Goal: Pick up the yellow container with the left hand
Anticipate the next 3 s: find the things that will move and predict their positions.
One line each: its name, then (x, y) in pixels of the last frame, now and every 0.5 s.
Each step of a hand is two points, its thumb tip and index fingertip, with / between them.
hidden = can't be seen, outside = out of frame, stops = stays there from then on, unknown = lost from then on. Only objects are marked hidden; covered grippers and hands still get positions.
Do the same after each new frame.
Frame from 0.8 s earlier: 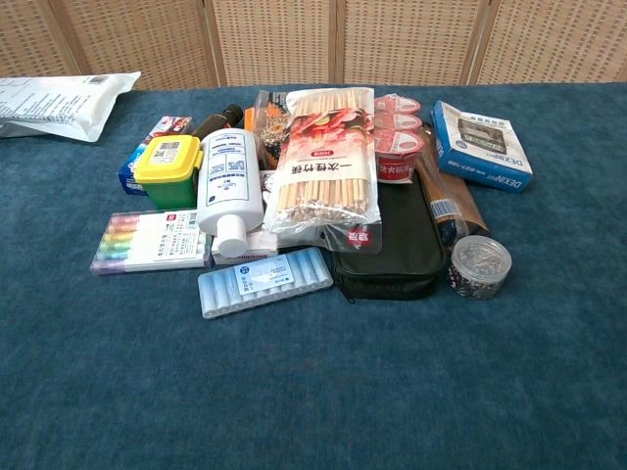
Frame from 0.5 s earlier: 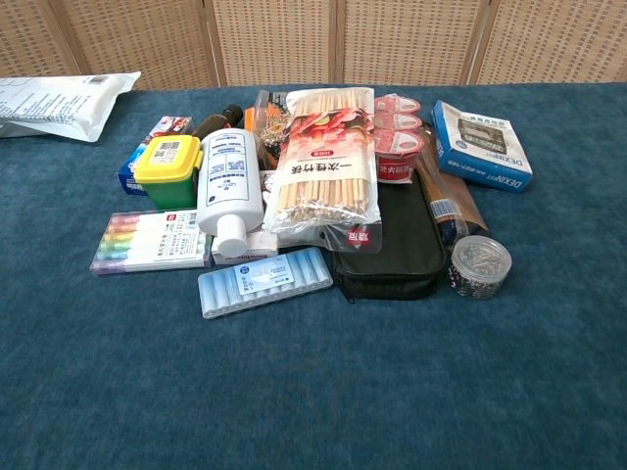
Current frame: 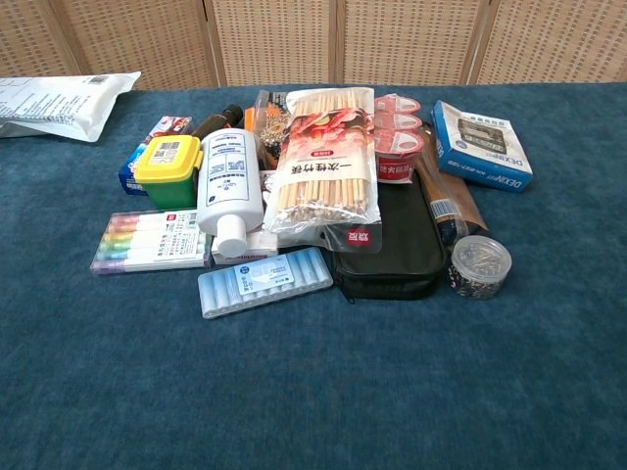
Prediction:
green container with yellow lid: (170, 171) (170, 171) (170, 171) (170, 171) (158, 148) (130, 101) (66, 2)
left robot hand: outside (100, 161)/(118, 87) (147, 183)/(161, 117) (168, 195)/(190, 125) (156, 174)/(172, 104) (141, 152)/(150, 82) outside

